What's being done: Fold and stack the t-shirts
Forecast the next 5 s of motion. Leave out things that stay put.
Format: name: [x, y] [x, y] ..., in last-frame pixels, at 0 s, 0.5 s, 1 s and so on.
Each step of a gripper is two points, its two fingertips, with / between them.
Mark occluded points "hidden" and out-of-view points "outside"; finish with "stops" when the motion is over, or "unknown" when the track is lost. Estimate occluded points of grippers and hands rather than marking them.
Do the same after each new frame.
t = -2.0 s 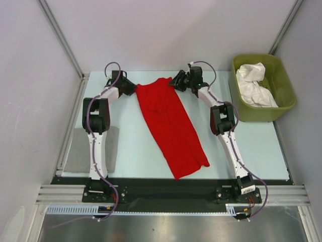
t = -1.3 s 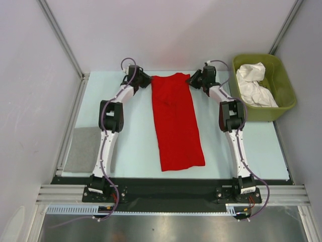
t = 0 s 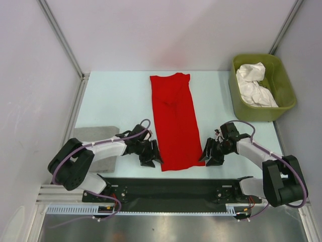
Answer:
red t-shirt: [177, 123] [177, 123] [175, 125] [174, 120] [174, 113] [174, 109] stops
robot's left gripper: [155, 166]/[163, 163] [163, 172]/[167, 170] [160, 172]/[160, 172] [152, 173]/[152, 173] [155, 126]/[155, 126] [155, 113]/[155, 113] [150, 111]/[154, 110] [156, 117]/[161, 116] [165, 107]/[169, 105] [156, 105]/[161, 103] [163, 133]/[165, 132]
robot's right gripper: [199, 161]/[206, 164] [200, 159]/[206, 162] [199, 165]/[199, 165] [197, 169]/[197, 169] [193, 124]/[193, 124] [193, 113]/[193, 113] [194, 108]/[196, 110] [184, 116]/[187, 117] [179, 106]/[180, 107] [190, 98]/[192, 99] [173, 128]/[174, 128]

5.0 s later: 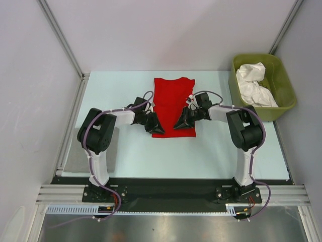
robot's left gripper: [163, 133]/[164, 132] [154, 137]/[156, 136] [162, 127]/[164, 125] [163, 113]/[165, 111] [161, 99]/[163, 97] [157, 100]/[159, 98] [151, 124]/[156, 121] [151, 147]/[157, 138] [153, 142]/[156, 135] [152, 139]/[153, 134] [152, 137]/[154, 133]
robot's right gripper: [174, 128]/[175, 128] [198, 137]/[198, 138] [177, 121]/[178, 122] [186, 110]/[186, 111] [176, 102]/[177, 103] [170, 107]/[171, 108] [187, 87]/[190, 91] [193, 126]/[200, 132] [193, 132]/[197, 139] stops

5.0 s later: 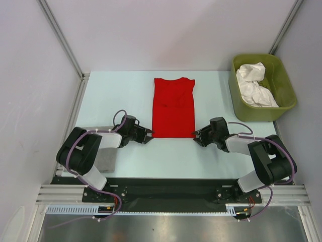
red t-shirt: [174, 108] [174, 108] [173, 124] [172, 133] [172, 123] [171, 116] [171, 114] [171, 111] stops
robot's left gripper: [152, 137]/[154, 132] [153, 136]/[153, 136] [150, 155]/[150, 155] [146, 166]/[146, 166] [149, 127]/[149, 127] [147, 106]/[147, 106] [149, 100]/[149, 100] [149, 97]/[150, 96] [145, 94]/[151, 91] [162, 102]/[166, 99] [155, 92]/[160, 89]
robot's right gripper: [193, 133]/[194, 139] [194, 137]/[194, 137] [198, 153]/[198, 153] [199, 164]/[199, 164] [200, 132]/[200, 132] [191, 101]/[191, 101] [191, 98]/[191, 98] [190, 95]/[191, 96] [192, 89]/[196, 93] [181, 97]/[182, 98] [189, 88]/[191, 90]

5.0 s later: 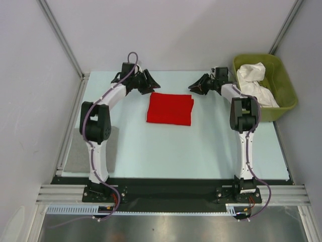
red t-shirt: [170, 109] [170, 109] [170, 110] [170, 110] [170, 110] [170, 110] [170, 110] [171, 110] [173, 110] [175, 111] [176, 112]
robot's left gripper: [155, 91]/[160, 87] [157, 115]/[162, 113] [153, 104]/[158, 102] [153, 116]/[158, 114] [140, 112]/[147, 109] [124, 118]/[131, 112] [113, 122]/[119, 112] [113, 127]/[119, 117] [128, 120]/[135, 108] [150, 122]/[157, 110] [155, 115]/[159, 105]
robot's right gripper: [189, 88]/[190, 90] [175, 117]/[177, 119] [182, 108]/[184, 109] [173, 119]/[175, 121] [195, 115]/[201, 117] [164, 129]/[172, 117] [160, 129]/[162, 121] [160, 120]/[160, 119] [168, 121]/[168, 120] [170, 121]/[171, 120] [172, 120]/[172, 119]

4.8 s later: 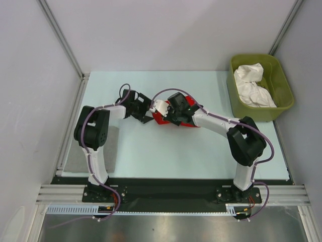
red t-shirt: [176, 111] [177, 113] [158, 111] [133, 106] [119, 108] [108, 113] [104, 113] [99, 119] [98, 123] [97, 126] [95, 131]
robot's left gripper: [153, 118]/[159, 105] [156, 111]/[156, 110] [147, 97]/[147, 97] [126, 87]/[126, 87] [111, 91]/[111, 91] [96, 94]/[96, 94] [89, 94]/[89, 94] [82, 103]/[82, 103] [77, 111]/[77, 111] [73, 113]/[73, 113] [69, 122]/[69, 122]
robot's right gripper: [172, 120]/[172, 119] [171, 120]/[172, 119] [173, 133]/[180, 123] [177, 132]/[185, 121] [177, 133]/[185, 122] [177, 134]/[185, 123] [175, 137]/[182, 125] [174, 138]/[181, 127] [173, 140]/[180, 129] stops

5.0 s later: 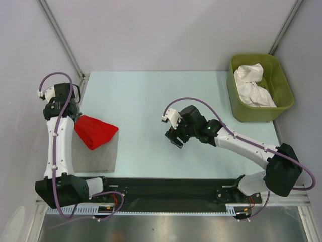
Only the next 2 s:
red t-shirt: [95, 131] [97, 144] [95, 148] [94, 150] [91, 150]
robot's left gripper: [69, 122]/[69, 122] [75, 151]/[75, 151] [73, 162]/[73, 160] [85, 142]/[94, 131] [144, 149]/[152, 143]
robot's right gripper: [171, 142]/[178, 130] [170, 144]/[176, 132] [170, 145]/[176, 133] [167, 146]/[173, 134] [177, 152]/[190, 148]

